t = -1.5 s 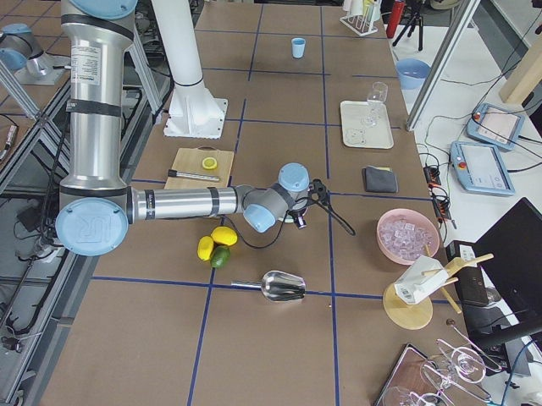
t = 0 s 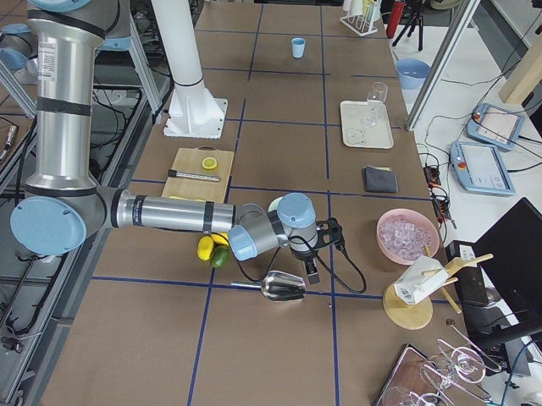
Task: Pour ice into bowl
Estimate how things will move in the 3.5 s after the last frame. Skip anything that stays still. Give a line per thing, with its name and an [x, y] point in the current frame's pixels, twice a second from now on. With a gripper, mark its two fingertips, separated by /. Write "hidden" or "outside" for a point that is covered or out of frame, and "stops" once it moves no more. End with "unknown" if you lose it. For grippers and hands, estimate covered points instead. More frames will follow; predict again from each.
robot's right gripper: [305, 255]/[314, 281] [287, 264]/[291, 294] [282, 265]/[284, 295] stops

